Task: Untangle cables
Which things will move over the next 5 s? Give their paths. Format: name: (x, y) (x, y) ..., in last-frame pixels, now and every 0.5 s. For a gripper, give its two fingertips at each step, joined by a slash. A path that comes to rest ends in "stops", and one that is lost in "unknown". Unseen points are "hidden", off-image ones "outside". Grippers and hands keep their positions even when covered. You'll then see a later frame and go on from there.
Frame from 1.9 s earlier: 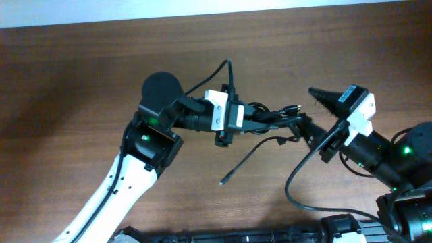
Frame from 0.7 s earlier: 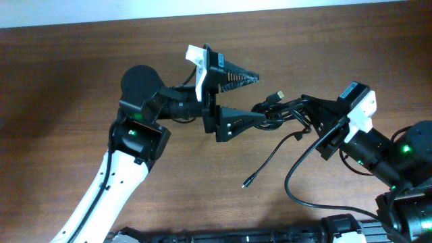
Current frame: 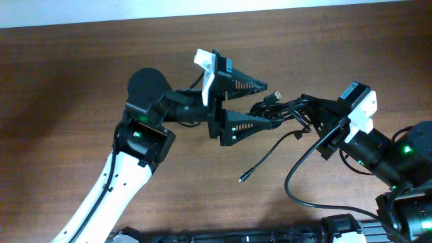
tangled black cables: (280, 122) (281, 115) (282, 109) (282, 107) (285, 111) (282, 113) (275, 119) (271, 120) (266, 113) (255, 107) (242, 102)
robot's left gripper: (267, 88)/(270, 124) (269, 101)/(270, 111) (264, 89)/(264, 89) (248, 75)/(249, 76) (229, 62)/(253, 79) (249, 79)/(250, 123) (252, 90)/(246, 139) (257, 116)/(255, 128) (254, 118)/(254, 118) (235, 77)/(235, 77) (214, 67)/(214, 67)
robot's right gripper: (300, 97)/(300, 97) (300, 97)/(300, 97) (299, 97)/(299, 97) (298, 97)/(298, 97) (298, 97)/(298, 97) (294, 99)/(294, 99) (287, 109)/(288, 109) (287, 111)/(287, 111) (288, 108)/(288, 108) (288, 103)/(288, 103) (289, 104)/(289, 104)

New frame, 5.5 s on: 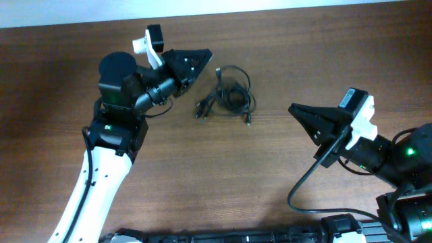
tangled black cables: (229, 97) (233, 122) (234, 122) (234, 122) (238, 122) (265, 100) (269, 96) (267, 97) (266, 96) (257, 94) (254, 104)
robot's left gripper: (209, 55)/(210, 53) (196, 79)/(214, 81) (215, 100)/(234, 115) (227, 112)/(243, 127) (245, 121)/(245, 121) (264, 81)/(264, 81) (265, 77)/(265, 77) (267, 77)/(267, 77) (265, 76)/(265, 76) (263, 76)/(263, 76) (239, 65)/(239, 65)
robot's right gripper: (291, 106)/(291, 106) (287, 125)/(305, 109) (289, 141)/(315, 124) (289, 141)/(315, 125) (290, 142)/(314, 128) (287, 144)/(318, 126) (289, 142)/(322, 124) (302, 120)/(338, 116) (308, 107)/(339, 115) (296, 85)/(324, 95) (294, 89)/(325, 83)

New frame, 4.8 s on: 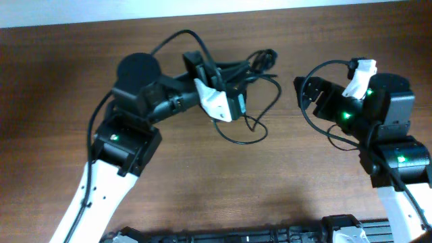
tangled black cables: (252, 90) (257, 125) (252, 142) (253, 138) (260, 128) (250, 141) (250, 141) (254, 137) (257, 129) (262, 110) (267, 91)
robot's left gripper: (249, 65)/(249, 65) (246, 102)/(246, 102) (245, 123)/(245, 123) (239, 71)/(245, 127) (234, 73)/(247, 126) (243, 103)/(252, 148) (199, 96)/(223, 130) (179, 77)/(210, 106) (223, 77)/(247, 117) (232, 86)/(256, 116) (244, 89)/(263, 101)
robot's right gripper: (297, 80)/(325, 90) (284, 112)/(310, 80) (277, 135)/(282, 115) (283, 123)/(283, 122) (291, 115)/(291, 115) (279, 129)/(279, 129) (279, 135)/(279, 135) (281, 125)/(281, 125) (285, 118)/(285, 118) (290, 95)/(291, 95) (298, 79)/(298, 79)

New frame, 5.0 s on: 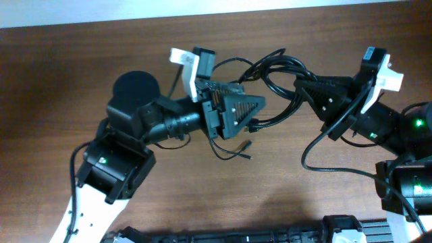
tangled black cables: (267, 91) (270, 90) (270, 92) (268, 94) (263, 95) (262, 96) (261, 95) (256, 93) (245, 88) (250, 90) (261, 97)
robot's left gripper: (244, 89)/(263, 101) (275, 87)/(292, 98) (276, 81)/(291, 89) (281, 80)/(281, 80) (271, 77)/(271, 77) (269, 81)/(269, 81) (272, 82)/(272, 82) (250, 77)/(250, 77) (220, 62)/(220, 62) (250, 73)/(250, 73) (268, 84)/(268, 84)
robot's right gripper: (298, 79)/(298, 79) (299, 78)/(299, 77) (297, 81)/(297, 81) (295, 85)/(297, 80) (293, 87)/(298, 78) (289, 94)/(297, 80) (293, 87)/(294, 86) (291, 84)/(291, 84) (297, 87)/(303, 82) (290, 94)/(307, 78) (291, 89)/(309, 74)

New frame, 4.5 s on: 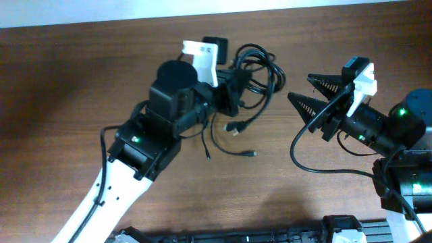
tangled black cables: (250, 90) (261, 97) (272, 105) (282, 111) (291, 106) (297, 95) (269, 92) (244, 109) (232, 133) (229, 142) (229, 142)
robot's left gripper: (250, 73)/(250, 73) (268, 84)/(268, 84) (275, 90)/(275, 90) (287, 95)/(287, 95) (289, 97)/(289, 97) (255, 85)/(255, 85) (208, 69)/(208, 69) (180, 59)/(180, 59) (171, 38)/(183, 37) (170, 53)/(213, 50) (175, 95)/(202, 116)
robot's right gripper: (290, 94)/(307, 78) (291, 89)/(309, 74) (299, 83)/(322, 71) (298, 85)/(321, 73) (321, 82)/(349, 84) (344, 80)/(380, 91) (352, 81)/(388, 95) (356, 84)/(393, 99) (348, 95)/(389, 110) (341, 102)/(380, 116) (340, 107)/(379, 121)

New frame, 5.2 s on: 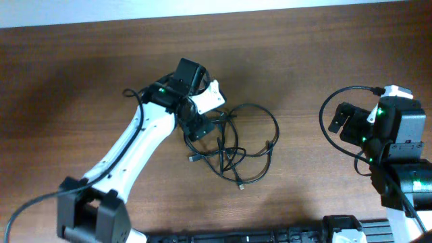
tangled black cables: (229, 142) (237, 122) (245, 102) (254, 89) (267, 100) (283, 104) (299, 108) (279, 113) (258, 118) (243, 122) (252, 124)
robot's left gripper: (187, 101)/(204, 130) (200, 122)/(200, 122) (210, 71)/(210, 71) (233, 46)/(233, 46) (270, 58)/(270, 58) (311, 90)/(311, 90) (252, 68)/(252, 68) (195, 23)/(195, 23) outside outside outside
robot's right gripper: (340, 107)/(379, 121) (339, 110)/(379, 124) (339, 111)/(378, 125) (307, 109)/(342, 116) (291, 108)/(321, 104) (297, 100)/(328, 98) (329, 102)/(366, 116) (335, 103)/(372, 118) (326, 104)/(362, 116) stops

